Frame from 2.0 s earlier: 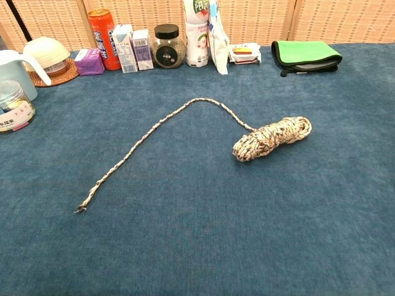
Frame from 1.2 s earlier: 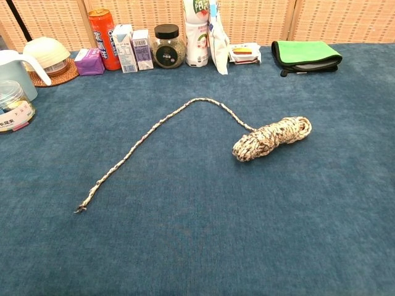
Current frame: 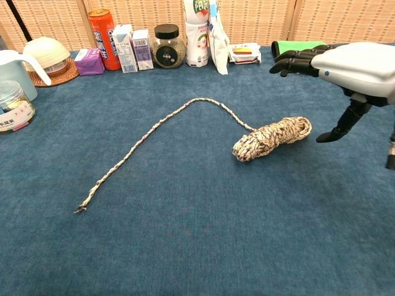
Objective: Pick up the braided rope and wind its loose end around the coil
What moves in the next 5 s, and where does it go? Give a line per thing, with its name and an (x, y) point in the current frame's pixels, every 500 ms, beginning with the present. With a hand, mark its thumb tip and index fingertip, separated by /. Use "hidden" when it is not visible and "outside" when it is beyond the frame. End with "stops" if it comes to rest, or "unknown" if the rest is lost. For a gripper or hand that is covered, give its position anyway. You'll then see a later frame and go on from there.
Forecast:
braided rope coil: (262, 139) (262, 139) (262, 138) (260, 136) (260, 132) (261, 129) (263, 128) (267, 128) stops
left robot hand: outside outside outside outside (22, 150)/(67, 108) (49, 159)/(97, 129) (65, 176)/(113, 160) (74, 194)/(119, 183) (85, 200)/(127, 190) (96, 202)/(129, 194) (103, 204)/(120, 199)
right robot hand: (317, 140)/(270, 71) (301, 142)/(257, 96) (291, 148)/(261, 115) (279, 140)/(263, 122) (276, 134)/(263, 119) (278, 131)/(265, 116) (280, 130)/(267, 116) (284, 130)/(271, 116) stops

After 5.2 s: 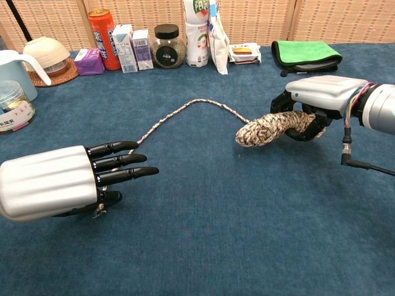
braided rope coil: (270, 129) (270, 129) (267, 125) (249, 103) (236, 77) (233, 81) (231, 91) (226, 102) (218, 108) (209, 114) (186, 126)
left robot hand: (105, 205)/(114, 200) (102, 201)/(104, 199) (93, 175)/(95, 174) (76, 130)/(79, 128) (66, 95)/(64, 94) outside outside outside outside outside outside
right robot hand: (286, 131)/(274, 118) (286, 132)/(274, 118) (282, 130)/(271, 114) (262, 109)/(258, 90) (248, 83)/(249, 64) (244, 88)/(245, 70) (241, 100)/(242, 82) (236, 111)/(236, 93) (225, 118)/(226, 100) (217, 124)/(215, 105) (195, 136)/(190, 115)

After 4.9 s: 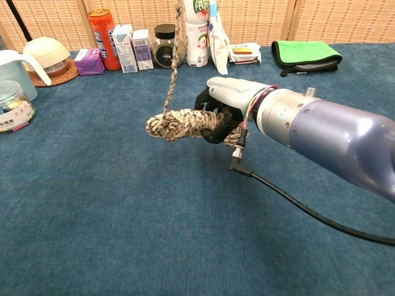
braided rope coil: (193, 123) (163, 121) (155, 90) (177, 50) (209, 18) (232, 8) (242, 10) (242, 13) (244, 14) (245, 17) (242, 26)
left robot hand: outside outside outside outside outside (70, 47)/(69, 42) (72, 89)/(72, 84) (73, 119)/(73, 114) (72, 139)/(71, 135) (73, 149)/(70, 145) (83, 142)/(79, 137)
right robot hand: (202, 133)/(197, 113) (174, 131)/(169, 108) (165, 99)/(165, 74) (184, 58)/(187, 34) (212, 21)/(217, 6) (233, 4)/(237, 0) (243, 8)/(246, 0) (244, 13)/(248, 0) (248, 17)/(252, 0) (251, 22)/(257, 2) (248, 32)/(257, 12)

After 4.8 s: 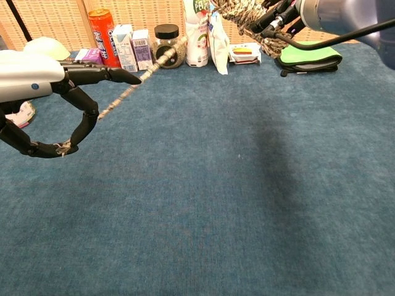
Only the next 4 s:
braided rope coil: (245, 20) (236, 35) (221, 43) (215, 57) (201, 66) (194, 76) (177, 75) (200, 34) (237, 7)
left robot hand: (74, 149)/(71, 144) (97, 132)/(92, 125) (168, 83)/(160, 75) (209, 31)/(201, 22) outside outside outside (131, 18)/(129, 12) (117, 42)/(114, 36)
right robot hand: (251, 27)/(259, 6) (244, 41)/(255, 21) (230, 51)/(237, 30) (222, 62)/(229, 41) (208, 74)/(212, 52) (201, 85)/(204, 61) (187, 83)/(190, 57) (203, 35)/(207, 19) (237, 5)/(241, 0)

